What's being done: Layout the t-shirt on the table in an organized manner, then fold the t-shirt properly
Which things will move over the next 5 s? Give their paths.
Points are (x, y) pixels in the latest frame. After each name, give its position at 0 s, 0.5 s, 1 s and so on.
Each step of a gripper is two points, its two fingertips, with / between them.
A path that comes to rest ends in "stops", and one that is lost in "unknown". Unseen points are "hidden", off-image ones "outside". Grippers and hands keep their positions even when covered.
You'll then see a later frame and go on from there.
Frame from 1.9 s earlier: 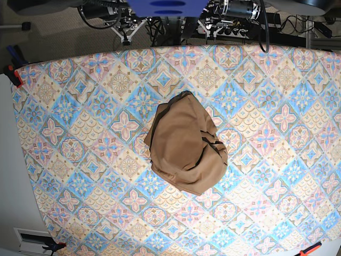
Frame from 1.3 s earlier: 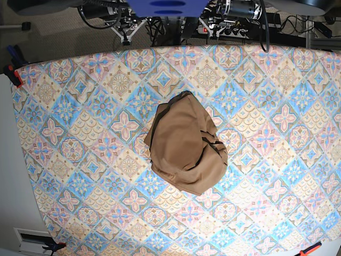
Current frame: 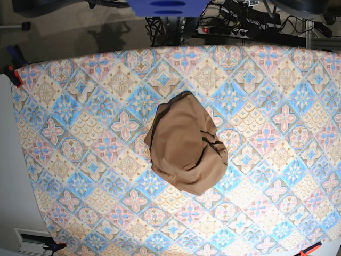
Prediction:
brown t-shirt: (185, 145) (185, 145) (185, 145) (185, 145) (185, 145) (185, 145) (185, 145) (185, 145) (185, 145) (185, 145) (166, 149)
robot's left gripper: (250, 17)/(250, 17) (255, 22)/(255, 22) (277, 41)/(277, 41) (261, 81)/(261, 81) (275, 108)/(274, 108) (293, 125)/(293, 125) (286, 111)/(286, 111) (287, 110)/(287, 110) (288, 114)/(288, 114) stops
robot's right gripper: (94, 5)/(93, 5) (72, 19)/(72, 19) (72, 29)/(72, 29) (99, 54)/(99, 54) (130, 70)/(130, 70) (158, 101)/(156, 102) (159, 128)/(150, 133) (165, 131)/(153, 136) (154, 129)/(144, 130) (174, 114)/(165, 116) (166, 116)/(165, 116)

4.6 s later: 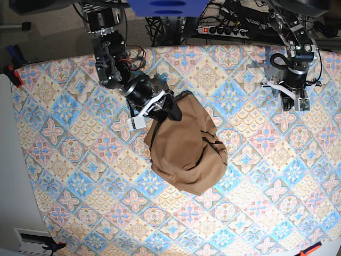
brown t-shirt: (185, 145) (162, 150) (138, 155) (130, 157) (131, 157) (129, 156) (131, 159) (132, 157) (133, 154) stops
robot's left gripper: (288, 115)/(287, 115) (288, 115)/(288, 115) (281, 115)/(281, 115) (244, 149)/(243, 149) (192, 175)/(182, 170) (168, 164)/(160, 160) (161, 170)/(160, 169) (208, 214)/(207, 214) (219, 191)/(218, 191) (161, 167)/(154, 161) (146, 166)/(144, 165)
robot's right gripper: (177, 113)/(168, 114) (149, 126)/(149, 126) (78, 176)/(78, 176) (76, 172)/(76, 172) (85, 163)/(85, 163) (87, 155)/(86, 155) (86, 154)/(86, 154) (73, 172)/(73, 172) (85, 179)/(85, 179) (90, 178)/(90, 178) (94, 162)/(93, 162)

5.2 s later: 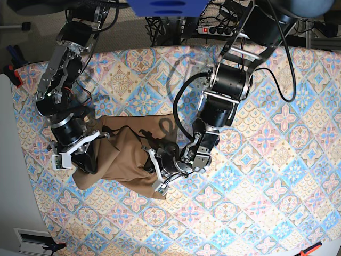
brown t-shirt: (133, 153) (132, 156) (126, 158) (120, 159) stops
robot's left gripper: (144, 171)/(143, 171) (149, 198)/(148, 197) (129, 215)/(129, 215) (127, 220)/(121, 217) (114, 187)/(109, 183) (172, 165)/(166, 163) (187, 153)/(182, 153) (179, 139)/(173, 140) (174, 136)/(168, 137) (195, 133)/(189, 134) (187, 136)/(181, 136)
robot's right gripper: (94, 162)/(94, 163) (94, 162)/(94, 162) (67, 152)/(66, 152) (72, 132)/(69, 131) (78, 131)/(65, 127) stops

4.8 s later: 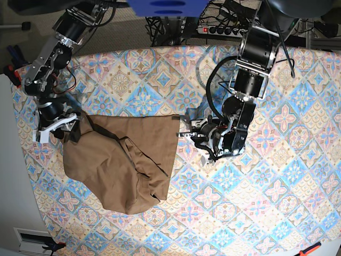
brown t-shirt: (123, 158) (123, 158) (122, 159) (122, 159) (123, 158) (122, 159) (122, 159) (124, 155) (146, 140) (175, 129) (179, 126)
robot's left gripper: (192, 127)/(186, 128) (180, 136)/(174, 136) (174, 131)/(168, 129) (154, 104)/(148, 102) (187, 126)/(178, 123) (183, 124)/(173, 122) (157, 128)/(148, 126) (157, 125)/(157, 125) (211, 118)/(211, 118) (252, 110)/(251, 110) (254, 104)/(254, 104)
robot's right gripper: (78, 132)/(65, 128) (78, 132)/(65, 128) (78, 131)/(65, 127) (78, 131)/(65, 127) (79, 131)/(66, 127) (79, 131)/(66, 127) (79, 131)/(66, 127) (78, 131)/(66, 127) (78, 131)/(65, 127) (82, 126)/(69, 123) (110, 112)/(98, 114)

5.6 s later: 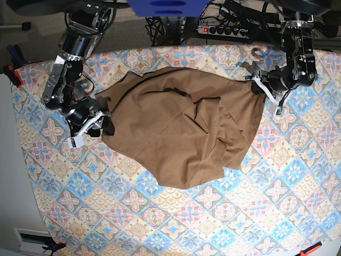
brown t-shirt: (182, 123) (181, 123) (171, 129) (153, 136) (147, 131) (141, 126) (137, 123) stops
robot's left gripper: (254, 97)/(254, 97) (254, 98)/(254, 98) (255, 97)/(254, 97) (255, 97)/(254, 97) (254, 96)/(252, 96) (259, 85)/(250, 82) (256, 103)/(247, 99) (230, 151)/(216, 139) (211, 151)/(199, 138) (216, 144)/(205, 129) (196, 139)/(190, 131)
robot's right gripper: (111, 126)/(99, 126) (113, 128)/(102, 127) (83, 161)/(82, 161) (52, 120)/(51, 120) (37, 121)/(37, 120) (41, 117)/(37, 112) (42, 114)/(37, 109) (45, 111)/(40, 106) (46, 109)/(41, 104) stops

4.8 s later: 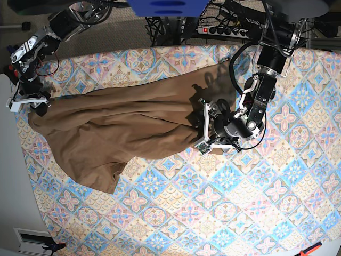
brown t-shirt: (137, 123) (140, 128) (142, 132) (148, 138) (160, 144) (178, 156) stops
robot's left gripper: (206, 139)/(195, 125) (190, 151)/(190, 150) (204, 180)/(203, 179) (221, 192)/(213, 186) (258, 212)/(245, 209) (259, 199)/(245, 196) (239, 150)/(226, 140) (255, 112)/(242, 103) stops
robot's right gripper: (48, 108)/(43, 103) (48, 108)/(44, 103) (48, 108)/(44, 103) (49, 105)/(44, 100) (49, 105)/(45, 100) (45, 106)/(40, 101) (71, 117)/(64, 115) (78, 112)/(72, 110) (84, 116)/(77, 114) (95, 117)/(88, 116) (101, 110)/(101, 110)

